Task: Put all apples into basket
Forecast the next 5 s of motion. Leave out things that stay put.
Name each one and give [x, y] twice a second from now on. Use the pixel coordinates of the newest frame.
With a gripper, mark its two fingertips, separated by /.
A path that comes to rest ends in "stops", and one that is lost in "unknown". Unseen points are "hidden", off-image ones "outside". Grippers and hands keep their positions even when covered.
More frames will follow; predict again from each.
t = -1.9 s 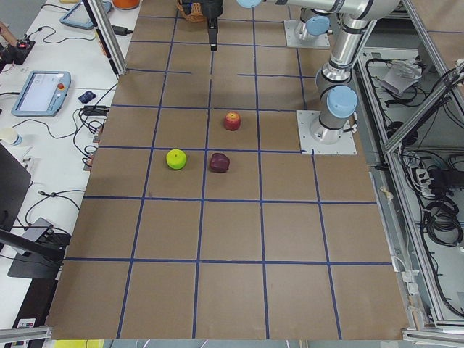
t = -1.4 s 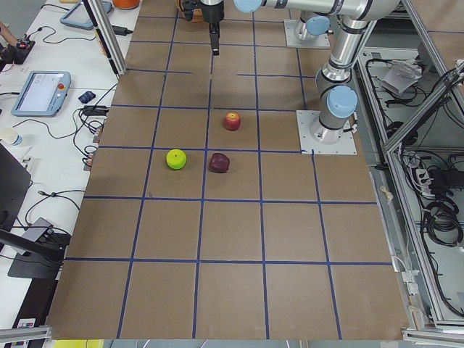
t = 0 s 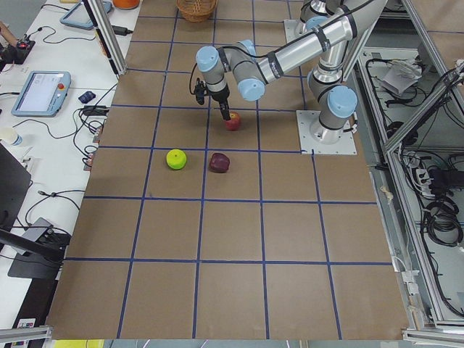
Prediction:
red-yellow apple: [232, 121] [232, 121] [232, 121] [228, 109] [222, 86] [220, 69] [216, 68] [212, 68] stops
robot's left gripper: [228, 120]/[226, 104] [234, 125]/[231, 109] [236, 127]/[233, 112] [231, 124]/[229, 113] [223, 89]/[221, 78] [222, 72]/[220, 61] [215, 71]/[213, 58] [194, 68]/[193, 52] [189, 102]/[192, 87] [204, 144]/[207, 126] [214, 161]/[217, 141]
robot's right gripper: outside outside outside outside outside outside [220, 7]/outside [219, 13]/[221, 3] [215, 30]/[218, 21] [211, 52]/[216, 43] [208, 62]/[213, 53]

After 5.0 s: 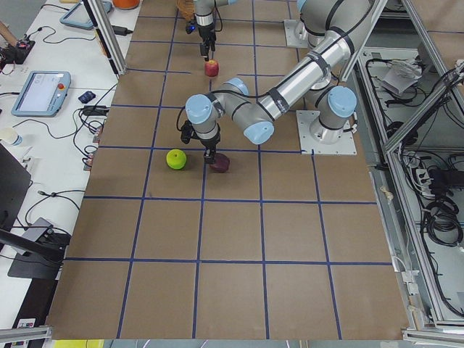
red-yellow apple: [212, 68] [212, 68] [212, 68] [212, 68] [212, 42] [212, 26] hidden hidden hidden hidden hidden
dark red apple: [219, 162] [217, 157] [216, 152] [214, 147] [206, 114] [202, 88] [204, 76] [206, 64] [208, 64] [210, 70] [210, 70]
robot's left gripper: [214, 161]/[218, 142] [217, 168]/[221, 150] [219, 169]/[222, 152] [214, 156]/[216, 141] [202, 122]/[203, 108] [205, 88]/[204, 76] [212, 71]/[210, 60] [211, 71]/[208, 56] [197, 71]/[195, 55] [182, 119]/[185, 101] [164, 145]/[170, 128]
robot's right gripper: [208, 63]/[213, 53] [207, 67]/[213, 58] [208, 71]/[214, 62] [210, 74]/[215, 65] [210, 60]/[214, 53] [212, 19]/[214, 11] outside outside outside outside outside

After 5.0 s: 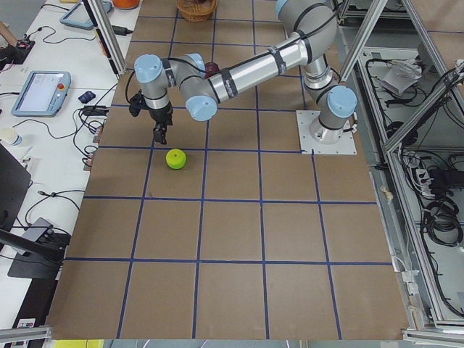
green apple: [176, 159] [176, 159] [176, 159] [176, 159] [176, 159] [176, 159] [176, 159] [179, 147] [185, 123] [190, 102] [192, 88]
robot's left gripper: [163, 147]/[169, 129] [161, 157]/[166, 140] [165, 161]/[169, 144] [168, 164]/[172, 146] [173, 166]/[177, 148] [178, 170]/[181, 152] [181, 170]/[184, 153] [183, 157]/[184, 143] [190, 123]/[191, 109] [199, 106]/[200, 93] [198, 83]/[197, 72]
robot's right gripper: outside outside [209, 25]/[205, 18] [207, 47]/[201, 39] [211, 63]/[204, 55] [213, 72]/[206, 64] [215, 75]/[208, 67] [211, 78]/[204, 69] [210, 76]/[206, 69] [211, 43]/[208, 35] [210, 1]/outside

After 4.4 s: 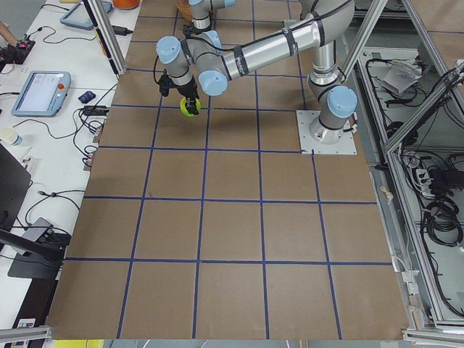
green apple: [190, 106] [192, 92] [193, 78] [196, 68] [203, 68] stops
robot's left gripper: [198, 112]/[198, 98] [198, 89]/[198, 77] [199, 74]/[198, 64] [208, 69]/[206, 60] [210, 70]/[209, 61] [196, 57]/[194, 43] [200, 44]/[202, 28] [218, 45]/[218, 30] [218, 55]/[218, 40] [225, 54]/[223, 39] [226, 54]/[223, 40]
robot's right gripper: [210, 58]/[207, 51] [211, 9]/[210, 1] outside outside [201, 3]/outside [201, 1]/outside outside [201, 16]/[200, 7] [200, 38]/[203, 29] [201, 59]/[206, 50] [204, 69]/[209, 60]

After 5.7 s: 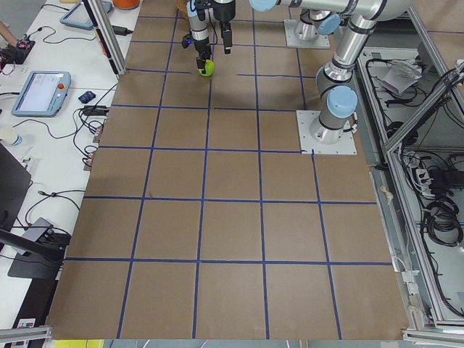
green apple: [206, 67] hidden hidden hidden hidden hidden hidden hidden [202, 7] stops
robot's right gripper: [204, 75]/[210, 66] [201, 64]/[206, 55] [197, 21]/[202, 13] [198, 2]/outside [197, 4]/outside [199, 10]/[200, 2] [199, 9]/[201, 0] outside outside outside outside

